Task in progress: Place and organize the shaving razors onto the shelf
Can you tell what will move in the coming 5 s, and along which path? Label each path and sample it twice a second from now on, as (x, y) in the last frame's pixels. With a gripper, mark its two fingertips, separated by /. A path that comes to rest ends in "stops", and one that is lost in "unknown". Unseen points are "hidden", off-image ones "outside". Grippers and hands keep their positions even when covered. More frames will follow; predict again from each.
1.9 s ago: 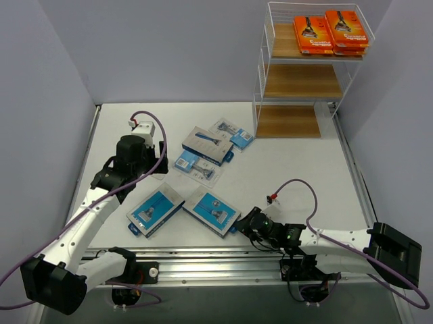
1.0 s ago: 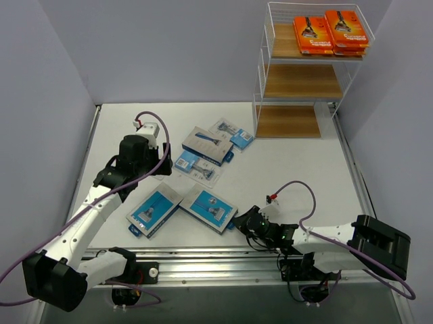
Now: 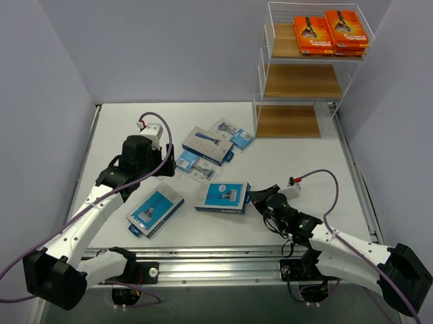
blue Harry's razor box: (223, 197) (238, 187) (252, 181) (266, 171) (283, 145) (304, 116) (314, 103) (318, 92) (316, 88) (302, 118) (286, 149)
robot's left gripper: (153, 162)/(175, 164) (154, 162)/(176, 165) (155, 162)/(178, 165) (157, 162)/(179, 166) (158, 163)/(179, 166) (160, 163)/(181, 166) (162, 164)/(183, 168) stops
robot's right gripper: (249, 192)/(250, 194) (260, 176)/(261, 178) (268, 168)/(269, 169) (283, 155)/(284, 157) (298, 129)/(298, 131) (321, 95)/(321, 97) (329, 84)/(329, 86) (333, 73)/(332, 74) (331, 72)/(330, 73) (319, 98)/(319, 100) (293, 139)/(293, 140)

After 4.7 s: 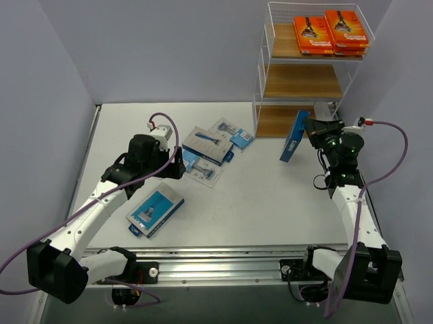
blue Harry's razor box: (294, 136) (278, 161) (277, 169) (268, 183) (277, 171) (291, 149) (298, 141) (301, 140) (300, 139) (295, 136) (293, 137)
robot's right gripper: (304, 118)/(304, 120) (287, 142)/(287, 143) (293, 151)/(294, 152) (295, 185)/(297, 186) (305, 168)/(306, 170) (314, 140)/(316, 140) (323, 132)/(324, 133) (329, 142)/(330, 144) (325, 150)/(326, 151) (313, 136)/(316, 147) (311, 145)/(317, 157)

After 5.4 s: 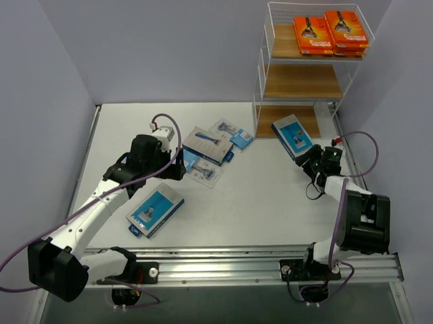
blue Harry's razor box: (293, 137) (293, 137) (293, 135) (295, 130) (296, 125) (296, 122) stops
robot's right gripper: (296, 160)/(306, 168) (288, 160)/(300, 166) (291, 153)/(301, 160) (290, 146)/(297, 152) (290, 139)/(294, 146) (290, 133)/(294, 140) (291, 133)/(295, 140) (293, 133)/(297, 140) (290, 137)/(294, 144) (284, 138)/(286, 139) (277, 130)/(278, 131)

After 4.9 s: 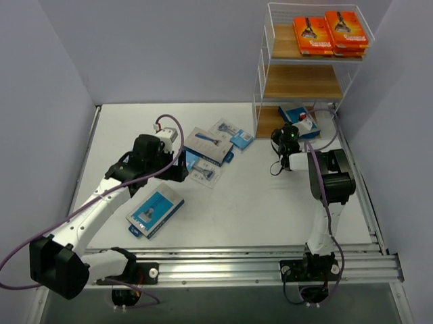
robot's right gripper: (277, 130)/(278, 131) (274, 127)/(275, 128) (273, 123)/(274, 124) (274, 118)/(276, 121) (278, 115)/(279, 119) (283, 111)/(284, 117) (282, 109)/(283, 115) (281, 108)/(282, 114) (279, 112)/(282, 122) (276, 126)/(281, 135) (289, 139)/(296, 147)

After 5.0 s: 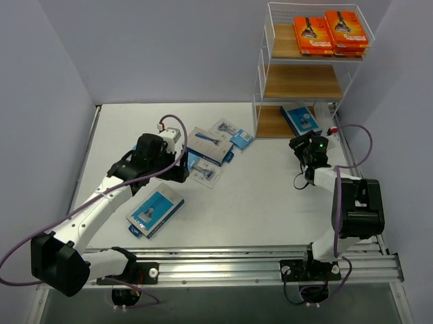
robot's right gripper: (292, 140)/(299, 149) (312, 142)/(317, 151) (315, 142)/(318, 150) (316, 140)/(319, 148) (318, 135)/(320, 142) (319, 134)/(320, 139) (314, 135)/(315, 139) (314, 133)/(314, 135) (314, 137)/(314, 139) (313, 141)/(313, 142) (317, 142)/(317, 143)

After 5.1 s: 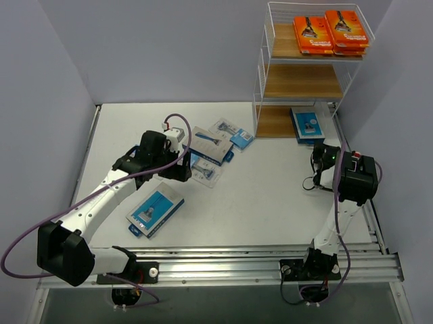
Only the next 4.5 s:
robot's left gripper: (171, 169)/(191, 174) (172, 169)/(191, 175) (172, 169)/(192, 175) (172, 169)/(192, 175) (172, 169)/(192, 175) (172, 169)/(192, 175) (171, 168)/(191, 173) (159, 159)/(182, 164) (148, 158)/(171, 161) (126, 157)/(152, 155)
robot's right gripper: (317, 141)/(317, 143) (317, 132)/(317, 133) (315, 132)/(315, 134) (313, 134)/(313, 135) (314, 128)/(312, 138) (312, 126)/(311, 137) (308, 124)/(308, 135) (274, 138)/(280, 148) (214, 171)/(224, 172) (165, 193)/(177, 190)

